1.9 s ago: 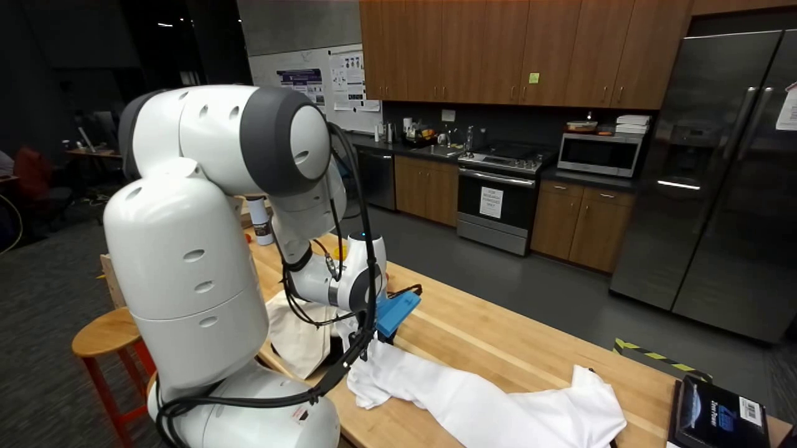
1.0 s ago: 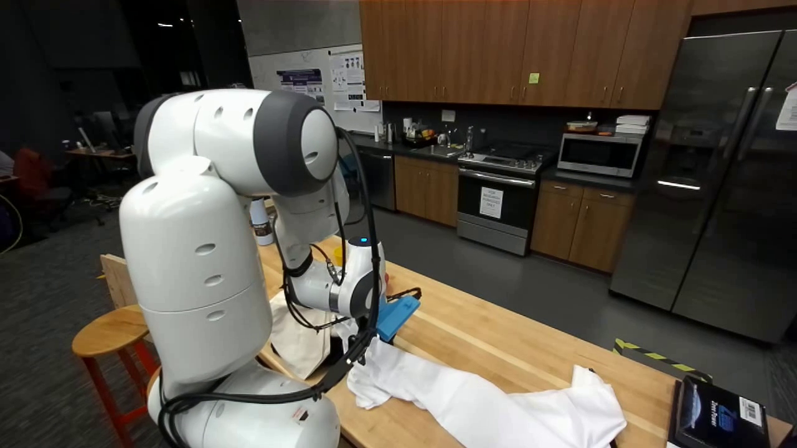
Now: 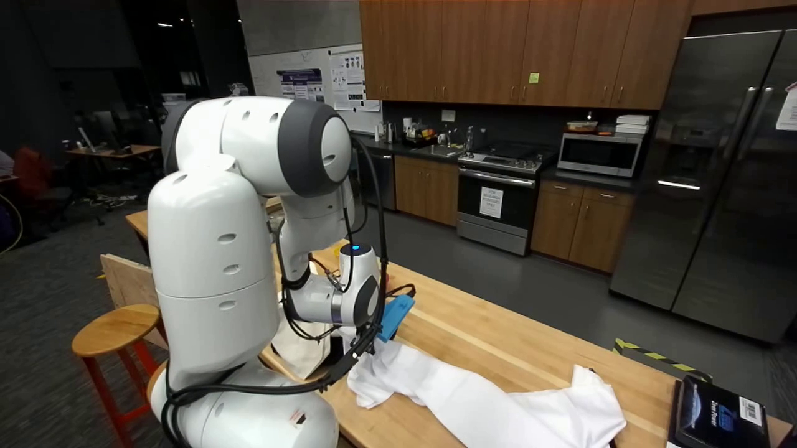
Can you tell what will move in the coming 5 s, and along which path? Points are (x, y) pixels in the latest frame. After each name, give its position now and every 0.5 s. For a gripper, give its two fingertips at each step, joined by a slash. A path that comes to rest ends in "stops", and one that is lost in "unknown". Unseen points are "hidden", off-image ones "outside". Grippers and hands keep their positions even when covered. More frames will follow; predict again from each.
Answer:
white towel with black edge: (486, 403) (492, 400) (486, 386) (476, 370) (467, 353) (458, 347) (469, 329) (478, 301) (466, 276) (446, 255) (433, 249)
gripper: (375, 348)/(372, 352) (396, 334)/(395, 335) (472, 295)/(471, 297) (452, 263)/(451, 264) (390, 239)/(389, 240) (379, 242)/(378, 243) (428, 213)/(427, 214) (447, 143)/(446, 145) (439, 111)/(438, 112) (424, 95)/(423, 97) (408, 105)/(407, 106)

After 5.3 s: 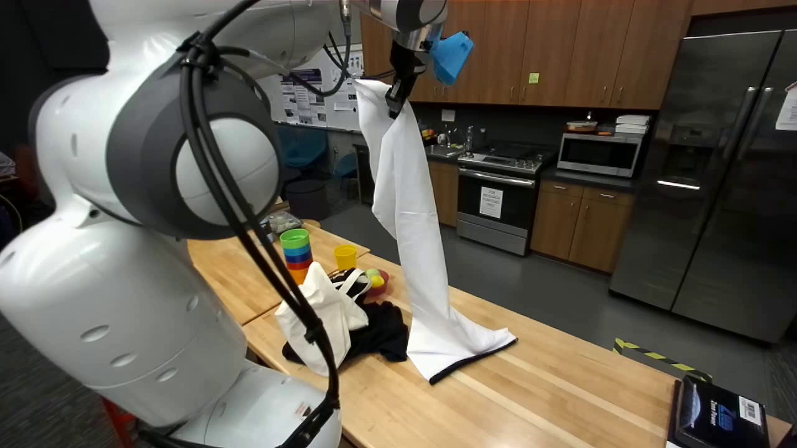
white towel with black edge: (426, 250) (401, 246) (350, 260) (319, 267) (342, 302) (353, 321) stops
gripper: (395, 118)/(394, 119) (352, 135)/(351, 136) (257, 161)/(257, 162) (230, 181)/(229, 186) (230, 180)/(229, 187) (275, 186)/(272, 202) (319, 173)/(313, 198) (343, 235)/(338, 257) (349, 261)/(349, 284) (341, 262)/(346, 285) (353, 270)/(372, 287)

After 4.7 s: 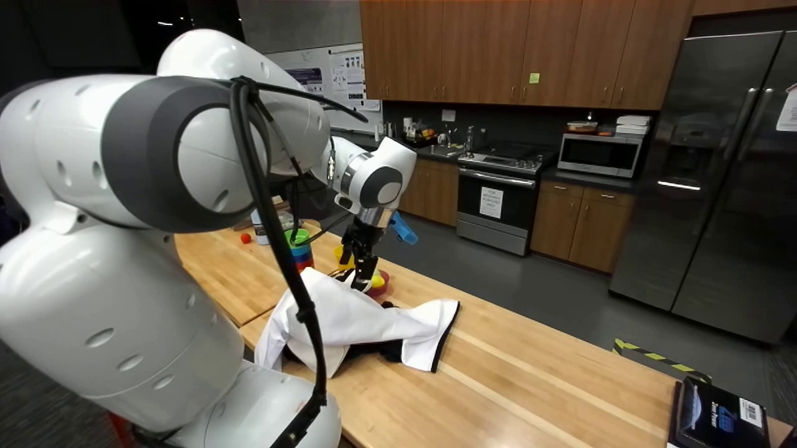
gripper: (344, 266)/(354, 288) (364, 279)/(388, 292) (393, 289)/(420, 298) (380, 297)/(407, 303) (414, 307)/(442, 313) (421, 316)/(448, 327) (422, 345)/(448, 362) (413, 333)/(444, 343) (405, 333)/(437, 341) (410, 340)/(443, 343) (418, 346)/(448, 355)

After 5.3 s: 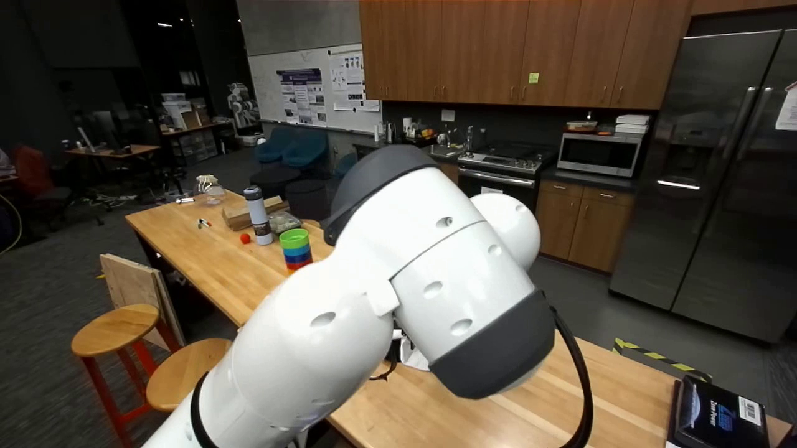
white towel with black edge: (352, 321) (352, 321) (352, 321) (352, 321) (354, 320) (372, 318) (403, 331) (431, 374) (448, 417) hidden hidden
gripper: (416, 348)/(445, 359) (416, 352)/(445, 365) (427, 357)/(446, 365) (442, 363)/(445, 364) (449, 347)/(450, 348) (485, 294)/(486, 294) (535, 323)/(537, 323) (584, 396)/(586, 397) outside outside (543, 409)/(545, 411)

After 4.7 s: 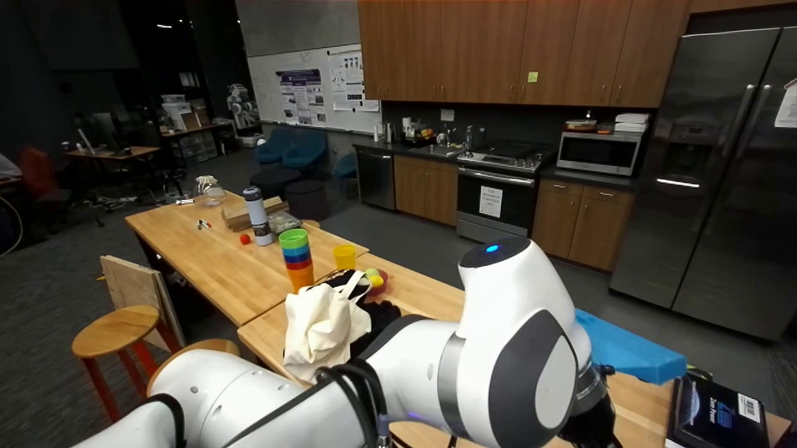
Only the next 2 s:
white towel with black edge: hidden hidden (508, 374) (482, 295) (479, 255)
gripper: outside (512, 388)/(514, 390) (512, 286)/(514, 287) (505, 167)/(508, 168) (509, 63)/(512, 62)

